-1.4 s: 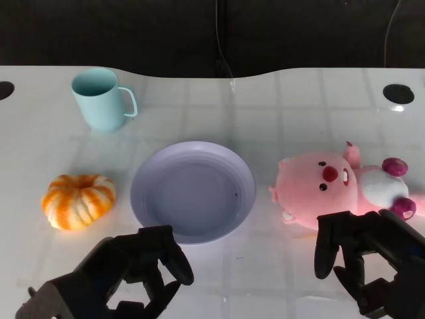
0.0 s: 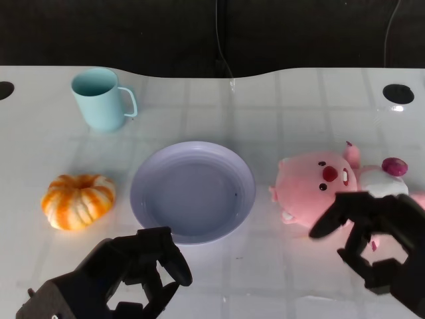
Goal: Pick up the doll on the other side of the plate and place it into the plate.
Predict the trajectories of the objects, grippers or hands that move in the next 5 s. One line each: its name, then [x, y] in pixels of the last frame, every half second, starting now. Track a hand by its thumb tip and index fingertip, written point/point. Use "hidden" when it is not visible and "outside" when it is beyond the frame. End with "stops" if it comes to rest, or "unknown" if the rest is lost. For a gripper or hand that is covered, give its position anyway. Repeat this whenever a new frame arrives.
pink plush doll: [344, 191] [344, 191] [344, 191] [343, 187] [341, 179] [335, 173] [331, 174] [326, 155] [273, 149] [223, 155] [197, 173]
left robot hand: [176, 284]/[187, 282] [178, 285]/[189, 282] [180, 286]/[191, 282] [181, 285]/[191, 282] [181, 286]/[191, 283] [183, 288]/[193, 285] [183, 288]/[193, 286] [182, 290]/[192, 288] [186, 292]/[196, 290] [191, 294]/[201, 291] [194, 295]/[205, 293]
right robot hand: [340, 251]/[312, 235] [357, 238]/[334, 199] [375, 226]/[355, 164] [374, 214]/[361, 156] [361, 203]/[354, 160] [353, 197]/[346, 158] [350, 196]/[341, 157] [347, 169]/[341, 134] [297, 160]/[288, 122] [250, 164]/[236, 122] [226, 178]/[204, 134]

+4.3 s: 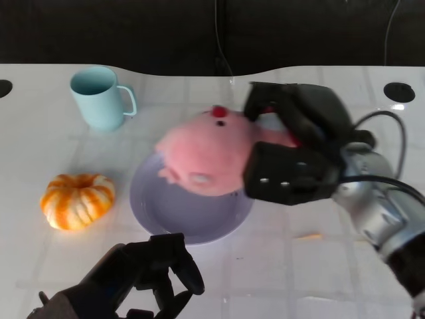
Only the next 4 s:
pink plush doll: [234, 148] [207, 165] [181, 183] [196, 178] stops
left robot hand: [189, 293]/[200, 290] [193, 295]/[204, 292] [197, 296]/[207, 294] [197, 294]/[208, 292] [198, 293]/[208, 291] [195, 293]/[205, 291] [189, 292]/[199, 290] [183, 291]/[192, 288] [179, 290]/[188, 287]
right robot hand: [260, 158]/[248, 117] [236, 172]/[217, 129] [211, 186]/[185, 142] [225, 186]/[189, 118] [252, 203]/[220, 137] [289, 228]/[265, 179] [313, 246]/[293, 218] [336, 264]/[322, 258] [351, 275]/[339, 282]

